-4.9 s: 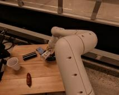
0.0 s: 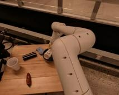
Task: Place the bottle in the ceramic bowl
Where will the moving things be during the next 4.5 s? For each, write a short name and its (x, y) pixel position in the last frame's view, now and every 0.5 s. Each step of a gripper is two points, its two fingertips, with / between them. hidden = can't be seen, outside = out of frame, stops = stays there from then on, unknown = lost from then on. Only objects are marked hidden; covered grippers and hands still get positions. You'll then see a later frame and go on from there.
small white-labeled bottle: (49, 54) (50, 54) (50, 55) (50, 54) (53, 52) (53, 52) (51, 54) (50, 54) (50, 55) (49, 57)
robot's right gripper: (52, 51)/(53, 51) (52, 51)/(53, 51) (52, 52)/(53, 52) (53, 51)/(53, 51) (55, 49)/(56, 49) (56, 49)/(57, 49) (53, 51)/(54, 52) (49, 49)/(56, 53) (47, 47)/(58, 53) (47, 48)/(58, 53)

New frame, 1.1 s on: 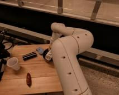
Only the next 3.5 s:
small white-labeled bottle: (50, 55) (50, 54) (54, 52) (53, 52) (51, 54) (50, 54) (50, 56) (49, 57)
robot's right gripper: (52, 52)/(53, 52) (53, 50)/(54, 50) (56, 49)/(57, 49) (56, 49)/(56, 50) (52, 51)/(54, 52) (49, 49)/(57, 53) (47, 48)/(58, 53) (46, 48)/(57, 53)

